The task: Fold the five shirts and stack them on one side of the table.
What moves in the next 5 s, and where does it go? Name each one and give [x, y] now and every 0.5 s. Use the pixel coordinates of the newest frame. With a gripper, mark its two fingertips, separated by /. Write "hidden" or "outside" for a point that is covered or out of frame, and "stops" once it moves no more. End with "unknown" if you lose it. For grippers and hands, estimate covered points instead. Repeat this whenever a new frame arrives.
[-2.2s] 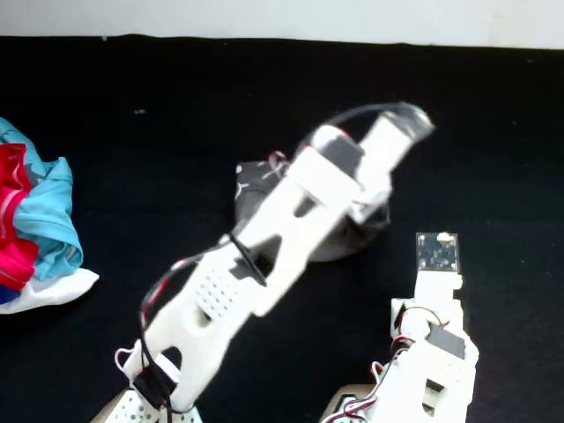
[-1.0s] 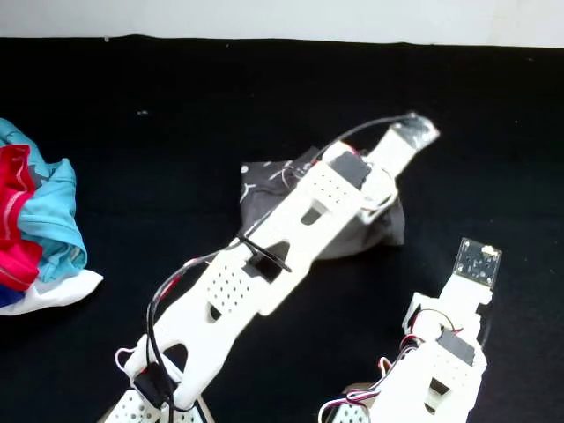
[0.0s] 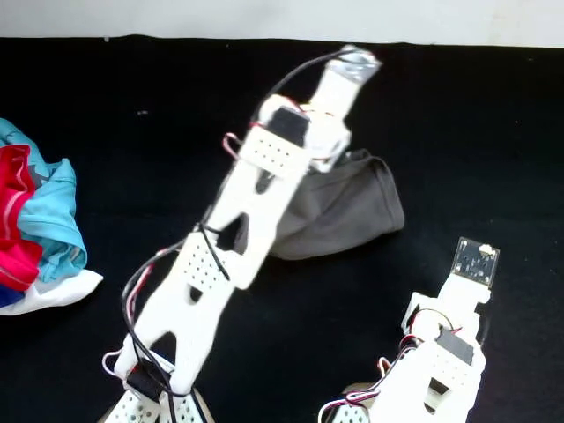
left gripper: [316, 170]/[295, 160] [278, 188]/[257, 180] [265, 197]/[243, 190] [271, 200]/[262, 196] [271, 184]/[265, 181] [322, 204]/[316, 201] [358, 220]/[348, 213] [351, 217]/[335, 205] [342, 217]/[330, 208] [333, 217]/[325, 212] [333, 201]/[326, 197]

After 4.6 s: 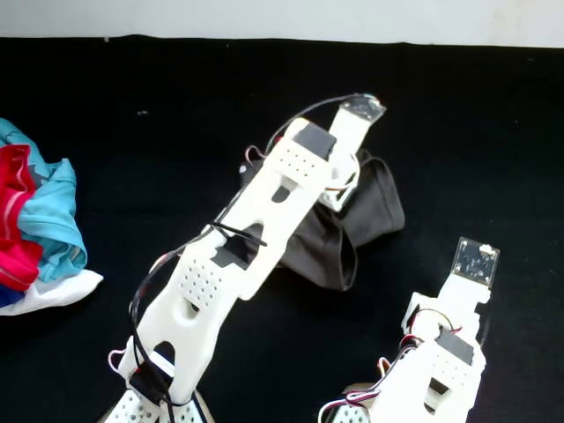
dark gray printed shirt: [320, 212] [322, 208] [324, 203] [326, 198] [328, 195] [325, 200] stops
left gripper: [331, 217]/[324, 212] [333, 197]/[327, 193] [335, 176]/[329, 173] [341, 168]/[335, 164] [344, 160]/[328, 153] [337, 160]/[318, 151] [292, 165]/[274, 159] [238, 171]/[222, 167] [218, 218]/[204, 217] [205, 250]/[193, 250] [204, 254]/[193, 254]
right gripper: [416, 325]/[423, 328] [416, 325]/[423, 328] [416, 325]/[423, 328] [416, 325]/[423, 328] [416, 325]/[423, 328] [416, 325]/[423, 328] [414, 325]/[421, 327] [412, 325]/[419, 327] [417, 303]/[424, 303] [424, 304]/[431, 303] [434, 325]/[441, 324]

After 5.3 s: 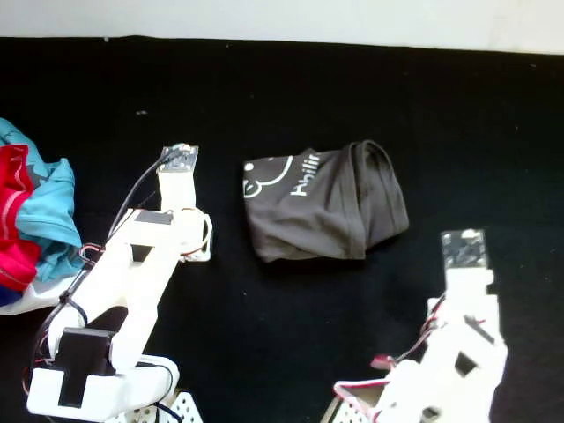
right gripper: [438, 324]/[445, 323] [460, 308]/[467, 308] [403, 283]/[412, 281] [369, 257]/[388, 253] [355, 249]/[374, 244] [364, 244]/[374, 241] [386, 230]/[397, 227] [407, 217]/[420, 213] [383, 192]/[400, 188] [359, 178]/[372, 175] [361, 169]/[370, 168]

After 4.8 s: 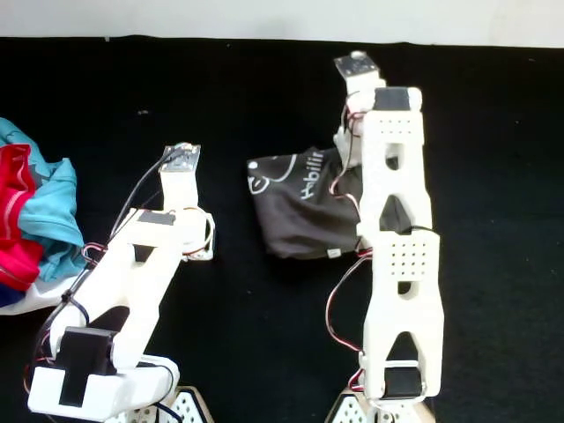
left gripper: [206, 254]/[195, 254] [206, 254]/[195, 254] [206, 254]/[195, 254] [206, 254]/[195, 254] [206, 254]/[195, 254] [206, 254]/[195, 254] [206, 254]/[195, 254] [228, 252]/[216, 251] [263, 260]/[251, 257] [289, 265]/[278, 262] [291, 251]/[279, 247]
right gripper: [352, 172]/[360, 170] [372, 166]/[382, 165] [392, 161]/[405, 159] [389, 184]/[403, 181] [374, 232]/[388, 229] [396, 229]/[404, 228] [406, 226]/[417, 223] [389, 193]/[404, 190] [378, 174]/[390, 172] [386, 164]/[394, 163] [393, 161]/[404, 160]

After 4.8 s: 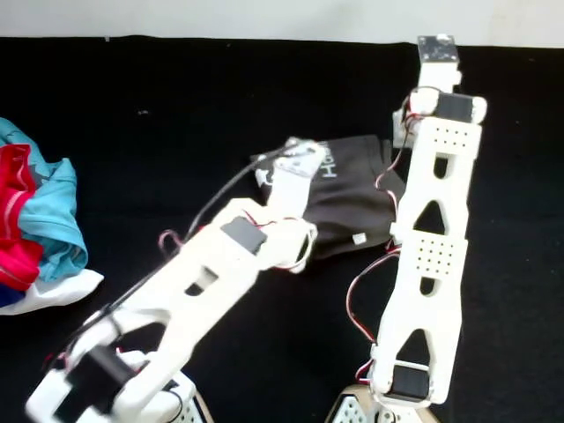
left gripper: [292, 251]/[280, 248] [289, 249]/[278, 246] [287, 254]/[277, 251] [250, 243]/[239, 241] [226, 229]/[215, 230] [229, 204]/[218, 206] [231, 197]/[219, 199] stops
right gripper: [397, 156]/[407, 155] [386, 170]/[396, 170] [383, 179]/[392, 178] [433, 149]/[444, 150] [400, 182]/[414, 180] [399, 219]/[409, 218] [425, 209]/[436, 209] [377, 182]/[392, 181] [364, 169]/[374, 168] [358, 175]/[367, 174] [351, 185]/[360, 183]

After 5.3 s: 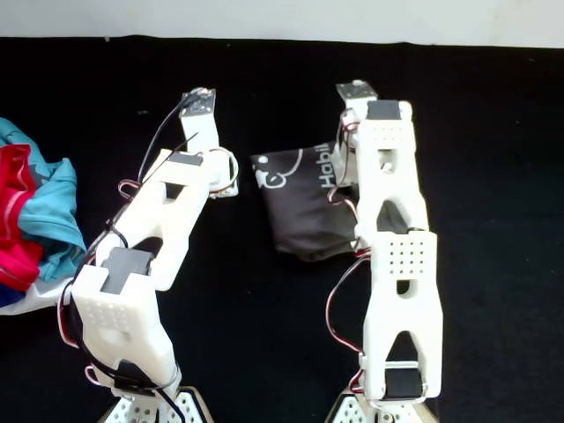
dark gray printed shirt: [330, 198] [387, 176] [453, 160] [461, 160] stops
left gripper: [231, 197]/[219, 198] [231, 197]/[219, 198] [231, 197]/[219, 198] [231, 197]/[219, 198] [231, 197]/[219, 198] [231, 197]/[219, 198] [231, 197]/[219, 198] [220, 198]/[209, 200] [101, 210]/[87, 214] [22, 232]/[7, 238] outside
right gripper: [347, 190]/[355, 189] [407, 176]/[415, 175] [465, 170]/[473, 171] [464, 164]/[479, 164] [473, 150]/[491, 150] [503, 152]/[519, 155] [452, 229]/[465, 232] [405, 275]/[417, 276] [338, 297]/[348, 293] [310, 297]/[320, 293] [310, 298]/[320, 293]

